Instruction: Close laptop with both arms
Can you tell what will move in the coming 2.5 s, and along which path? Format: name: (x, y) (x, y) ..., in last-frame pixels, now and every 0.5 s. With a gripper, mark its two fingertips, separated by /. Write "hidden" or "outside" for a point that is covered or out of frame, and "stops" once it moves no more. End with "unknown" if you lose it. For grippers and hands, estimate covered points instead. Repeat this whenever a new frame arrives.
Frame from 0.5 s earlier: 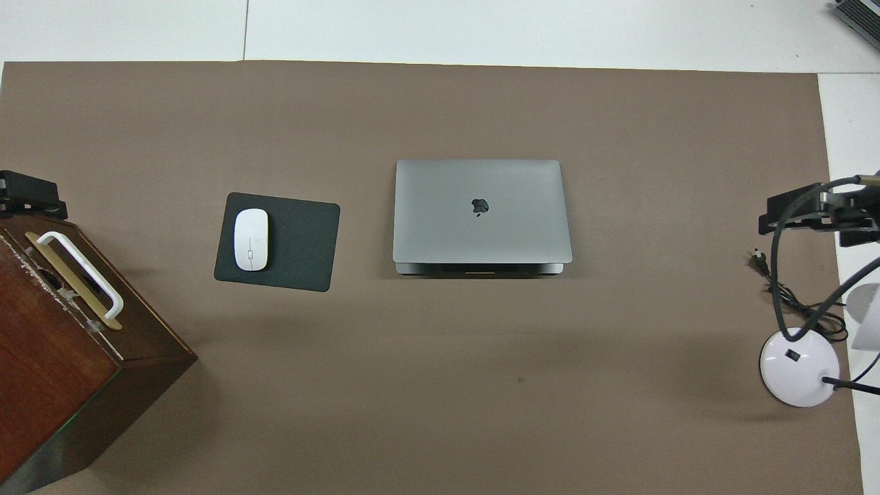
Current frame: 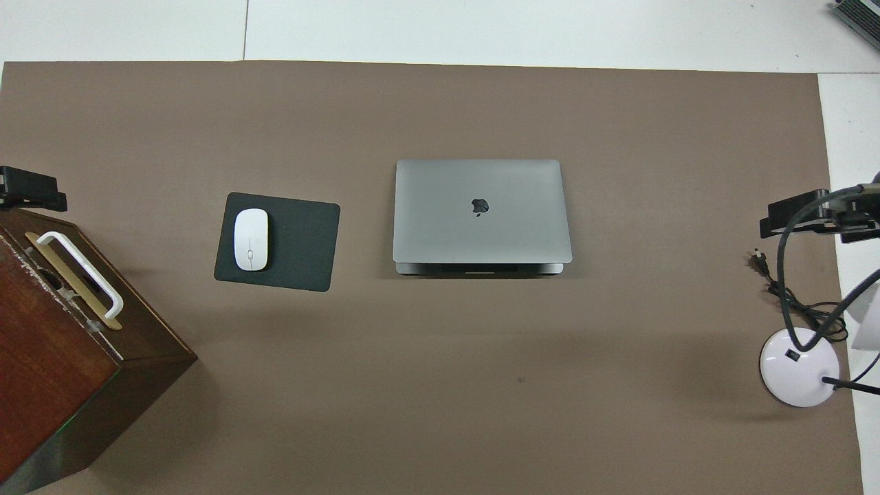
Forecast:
robot's left gripper: (63, 198)/outside (55, 191)/outside (48, 199)/outside (72, 217)/outside (115, 222)/(37, 226) (92, 218)/(13, 225)

